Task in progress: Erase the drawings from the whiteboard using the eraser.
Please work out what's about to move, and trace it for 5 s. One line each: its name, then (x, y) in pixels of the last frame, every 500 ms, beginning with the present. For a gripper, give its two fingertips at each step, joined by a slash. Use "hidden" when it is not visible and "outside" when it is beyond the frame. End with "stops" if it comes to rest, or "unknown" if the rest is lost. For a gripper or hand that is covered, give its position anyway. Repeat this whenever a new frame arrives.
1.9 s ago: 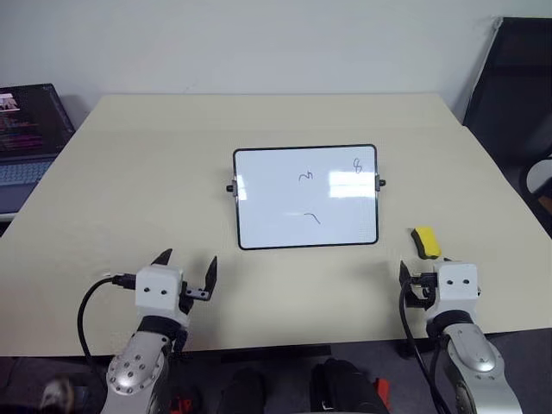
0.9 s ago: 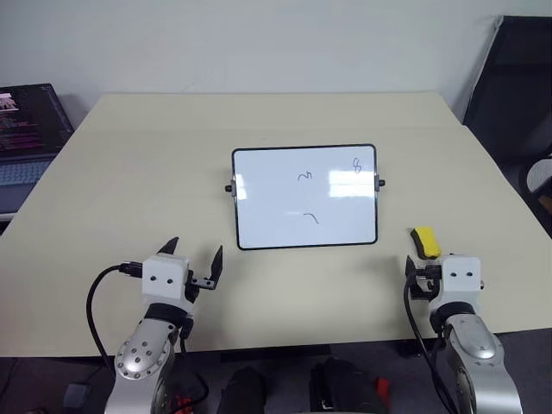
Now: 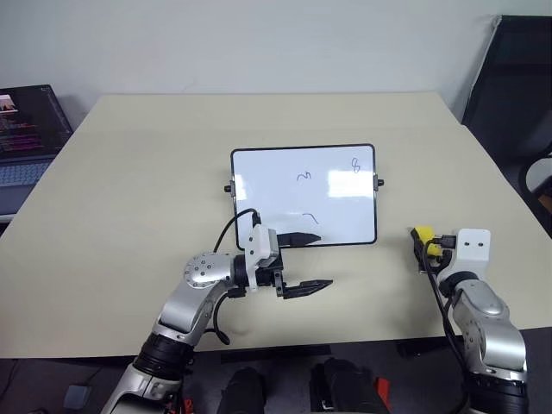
yellow and black eraser: (426, 242) (426, 242) (430, 241) (426, 226) (408, 194) (378, 160) (363, 160) (357, 161) (363, 176) (366, 189) (375, 183)
left gripper: (321, 238)/(333, 281) (322, 243)/(331, 285) (322, 241)/(332, 285) (311, 217)/(327, 256) (307, 194)/(327, 228) (311, 183)/(332, 215) (309, 182)/(329, 214) (308, 180)/(328, 212) (309, 181)/(329, 215) (311, 182)/(332, 214) (289, 179)/(315, 208)
right gripper: (413, 240)/(449, 239) (412, 238)/(447, 237) (419, 238)/(437, 235) (416, 222)/(435, 220) (398, 191)/(418, 189) (367, 158)/(388, 156) (353, 159)/(373, 155) (347, 161)/(366, 157) (354, 177)/(372, 172) (357, 189)/(376, 184) (364, 185)/(383, 178)

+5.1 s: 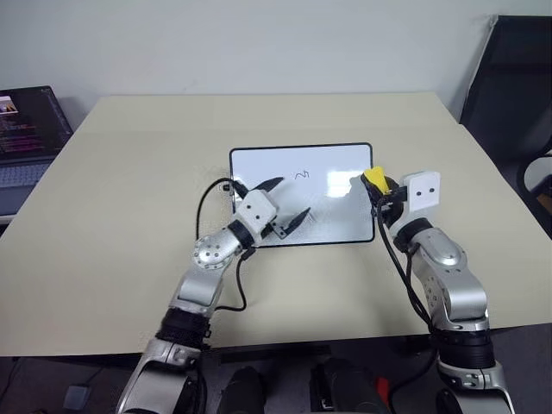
yellow and black eraser: (377, 181) (352, 175) (315, 162) (309, 173) (324, 191) (315, 188) (301, 179) (317, 192) (325, 199) (320, 196) (307, 205)
left gripper: (284, 178)/(310, 207) (260, 192)/(288, 217) (260, 187)/(288, 212) (262, 182)/(290, 208) (262, 181)/(290, 206) (263, 181)/(290, 205) (263, 180)/(290, 205) (262, 180)/(290, 205) (263, 184)/(291, 208) (268, 202)/(294, 228) (269, 210)/(295, 235)
right gripper: (366, 183)/(385, 176) (341, 177)/(359, 168) (304, 166)/(322, 156) (301, 178)/(316, 167) (316, 197)/(331, 185) (307, 193)/(322, 181) (294, 184)/(308, 172) (308, 197)/(323, 184) (316, 203)/(331, 191) (310, 200)/(324, 187) (299, 210)/(310, 195)

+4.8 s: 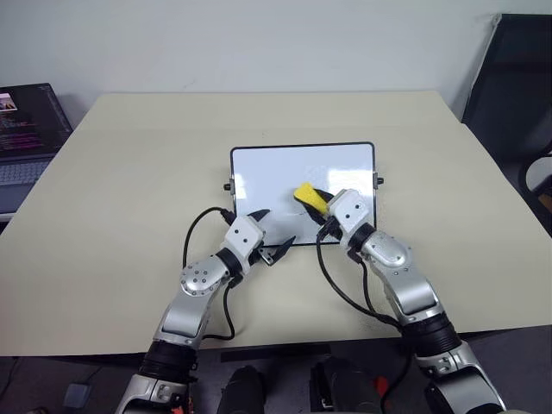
yellow and black eraser: (310, 198) (302, 214) (320, 224) (336, 236) (324, 208) (318, 210) (332, 224) (348, 228) (374, 212) (432, 226) (436, 229)
left gripper: (270, 210)/(296, 235) (268, 210)/(294, 235) (268, 204)/(294, 229) (270, 204)/(297, 229) (271, 201)/(297, 226) (269, 201)/(296, 226) (270, 201)/(296, 226) (276, 202)/(302, 228) (288, 198)/(313, 226) (334, 224)/(348, 262) (339, 233)/(349, 273)
right gripper: (302, 203)/(315, 189) (294, 220)/(304, 204) (312, 230)/(322, 215) (329, 244)/(338, 228) (316, 214)/(327, 199) (310, 215)/(322, 200) (324, 230)/(335, 216) (341, 233)/(351, 218) (366, 216)/(379, 203) (422, 229)/(440, 221) (427, 232)/(445, 226)

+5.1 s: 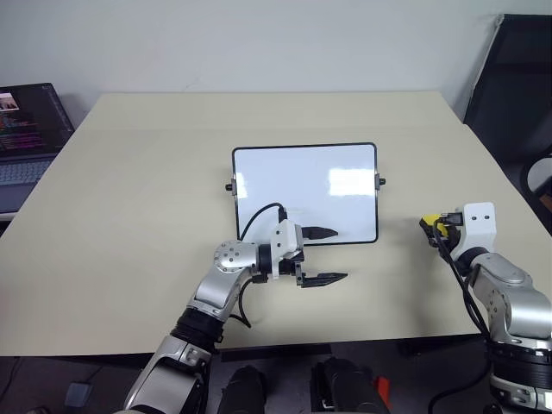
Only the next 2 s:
yellow and black eraser: (435, 229) (430, 234) (426, 237) stops
left gripper: (338, 234)/(348, 274) (337, 232)/(348, 273) (337, 232)/(348, 272) (282, 233)/(304, 259) (226, 234)/(261, 247)
right gripper: (425, 232)/(443, 226) (421, 234)/(439, 229) (411, 235)/(448, 227) (405, 247)/(444, 241) (398, 259)/(440, 255)

